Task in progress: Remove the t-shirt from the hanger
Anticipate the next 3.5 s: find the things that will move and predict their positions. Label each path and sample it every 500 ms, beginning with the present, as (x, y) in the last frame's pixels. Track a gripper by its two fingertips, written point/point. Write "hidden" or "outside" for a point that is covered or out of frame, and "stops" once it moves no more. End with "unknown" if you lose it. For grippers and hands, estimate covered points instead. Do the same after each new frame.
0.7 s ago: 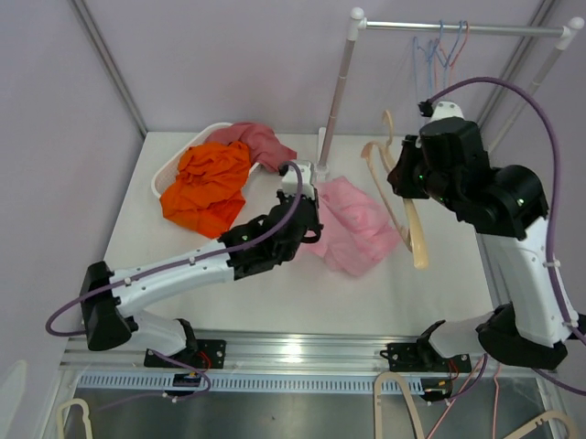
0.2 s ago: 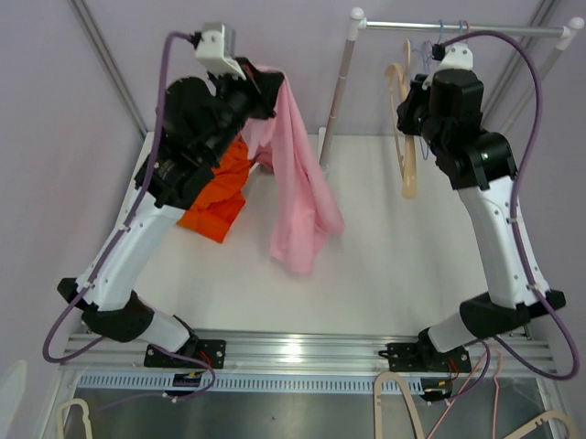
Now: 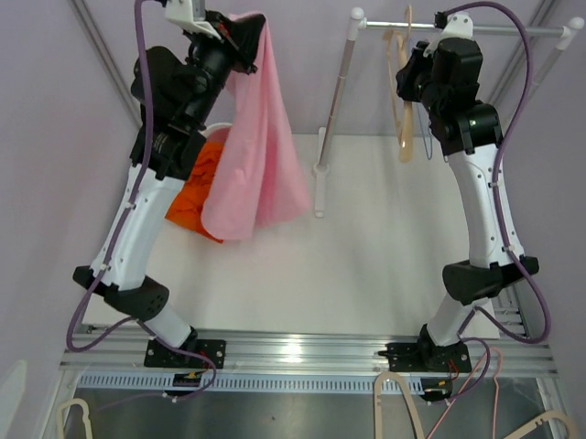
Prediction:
light pink t-shirt: (257, 143) (229, 120) (229, 137) (232, 159) (223, 171) (212, 184) stops
beige wooden hanger: (401, 89) (399, 84) (390, 84) (382, 89) (381, 94) (382, 92) (388, 89) (389, 86)
orange t-shirt: (206, 189) (206, 189) (206, 189) (204, 192) (194, 207) (181, 226) stops
dusty red t-shirt: (253, 146) (256, 148) (256, 149) (257, 152) (256, 164) (251, 180) stops
robot's left gripper: (261, 14)/(261, 14) outside (198, 105)/(198, 105) (220, 155)/(220, 155) (216, 188)/(217, 188) (191, 188)/(212, 168) (170, 162)/(197, 139) (169, 180)/(200, 162)
robot's right gripper: (401, 74)/(405, 75) (404, 66)/(407, 67) (389, 74)/(392, 75) (378, 80)/(381, 81) (381, 85)/(384, 86) (382, 81)/(385, 81) (374, 70)/(404, 75) (380, 110)/(419, 113)

